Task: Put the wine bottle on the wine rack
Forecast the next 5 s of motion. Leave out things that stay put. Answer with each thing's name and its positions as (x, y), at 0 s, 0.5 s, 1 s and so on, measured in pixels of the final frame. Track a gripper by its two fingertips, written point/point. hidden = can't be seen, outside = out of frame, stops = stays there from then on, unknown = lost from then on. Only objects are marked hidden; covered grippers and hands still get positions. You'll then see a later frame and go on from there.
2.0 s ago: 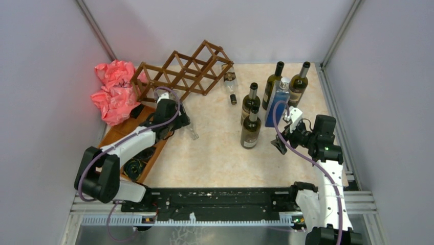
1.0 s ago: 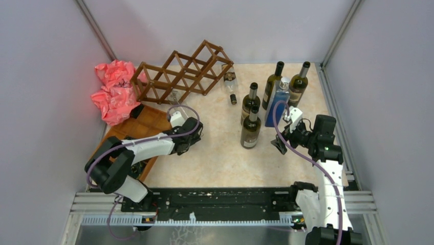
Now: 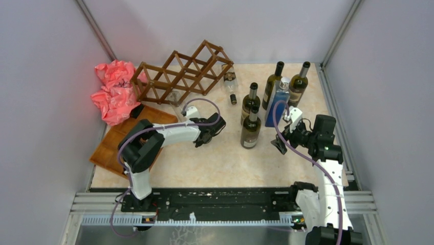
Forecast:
clear glass bottle: (182, 113) (182, 113) (178, 107) (174, 100) (170, 94) stops
robot's left gripper: (193, 135)/(198, 132) (188, 133)/(193, 131) (183, 124)/(188, 122) (179, 115)/(184, 112) (177, 112)/(183, 109) (176, 118)/(191, 112) (190, 120)/(204, 123) (211, 140)/(216, 147) (226, 154)/(234, 167) (234, 157)/(242, 173) (233, 153)/(242, 172)
robot's right gripper: (271, 141)/(284, 128) (271, 141)/(284, 128) (271, 141)/(284, 128) (271, 141)/(284, 128) (271, 141)/(284, 128) (271, 141)/(284, 128) (271, 142)/(283, 128) (268, 148)/(280, 131) (266, 155)/(275, 137) (263, 159)/(270, 140) (263, 162)/(269, 143)

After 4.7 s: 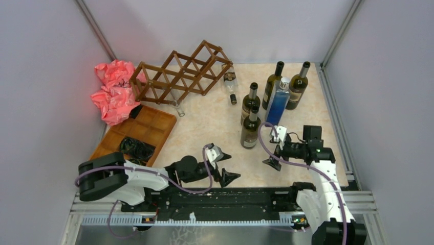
dark green wine bottle: (250, 131) (250, 131) (250, 131) (250, 131) (250, 131) (250, 131) (251, 129) (253, 126) (252, 129) (244, 138) (235, 145)
robot's left gripper: (232, 157)/(241, 174) (233, 151)/(243, 170) (227, 155)/(237, 172) (220, 160)/(229, 177) (222, 160)/(231, 177) (231, 154)/(240, 172) (244, 129)/(259, 144) (248, 119)/(263, 131) (252, 119)/(265, 129) (238, 133)/(249, 147) (225, 144)/(234, 159)

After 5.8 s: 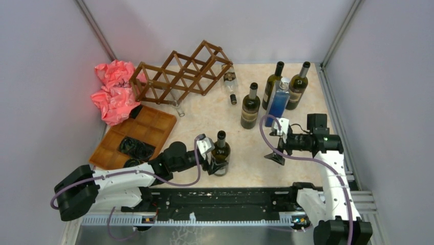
dark green wine bottle: (220, 156) (220, 156) (220, 156) (220, 156) (221, 156) (223, 156) (224, 155) (226, 155) (228, 156) (229, 158) (229, 160)
robot's left gripper: (221, 147)/(228, 163) (220, 147)/(227, 162) (221, 147)/(227, 163) (223, 148)/(228, 163) (224, 148)/(229, 164) (226, 149)/(230, 164) (227, 148)/(231, 164) (231, 148)/(234, 163) (232, 149)/(234, 165) (234, 151)/(236, 166) (235, 153)/(236, 167)
robot's right gripper: (264, 156)/(269, 135) (265, 166)/(266, 144) (263, 169)/(262, 147) (261, 171)/(259, 149) (259, 169)/(256, 147) (257, 166)/(254, 143) (256, 166)/(252, 143) (250, 159)/(248, 136) (241, 148)/(241, 127) (238, 149)/(240, 130) (236, 148)/(238, 130)

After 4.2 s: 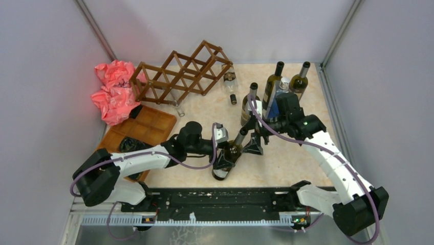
robot's left gripper: (233, 150)/(235, 165) (235, 152)/(236, 167) (236, 153)/(237, 168) (236, 153)/(237, 167) (236, 154)/(237, 168) (231, 154)/(235, 169) (212, 146)/(221, 159) (202, 151)/(211, 163) (203, 151)/(212, 166) (213, 144)/(220, 163) (226, 144)/(231, 164)
robot's right gripper: (240, 151)/(241, 130) (237, 149)/(238, 130) (236, 148)/(237, 129) (236, 151)/(238, 134) (237, 147)/(237, 142) (238, 147)/(239, 142) (241, 143)/(242, 139) (243, 140)/(244, 137) (247, 136)/(248, 133) stops

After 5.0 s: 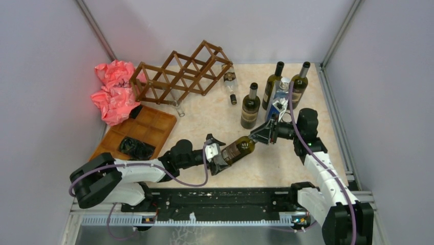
dark green wine bottle: (233, 153) (233, 153) (232, 155) (232, 158) (232, 160) stops
robot's left gripper: (226, 144)/(231, 164) (226, 151)/(230, 168) (221, 152)/(224, 169) (219, 155)/(221, 172) (218, 155)/(220, 172) (218, 155)/(220, 172) (218, 155)/(220, 172) (218, 155)/(220, 172) (218, 155)/(220, 172) (218, 155)/(220, 172) (215, 151)/(220, 170)
robot's right gripper: (249, 135)/(250, 132) (249, 135)/(250, 132) (249, 142)/(252, 135) (252, 149)/(257, 134) (257, 156)/(260, 138) (260, 168)/(257, 147) (254, 165)/(252, 152) (251, 162)/(250, 156) (251, 164)/(250, 155) (252, 163)/(251, 158) (251, 166)/(251, 160)

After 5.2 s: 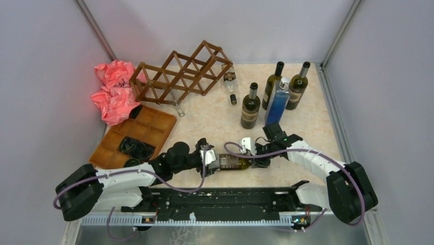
dark green wine bottle: (229, 162) (227, 161) (226, 159) (219, 154) (210, 149) (203, 140) (206, 124) (212, 113) (209, 104) stops
robot's left gripper: (214, 148)/(220, 167) (205, 138)/(216, 158) (200, 130)/(213, 147) (191, 128)/(206, 143) (188, 129)/(204, 142) (182, 121)/(199, 133) (180, 120)/(197, 132) stops
robot's right gripper: (251, 166)/(251, 161) (251, 166)/(251, 161) (248, 163)/(249, 158) (241, 164)/(242, 159) (231, 156)/(232, 152) (224, 150)/(225, 146) (225, 138)/(228, 134) (228, 128)/(232, 125) (220, 122)/(225, 119) stops

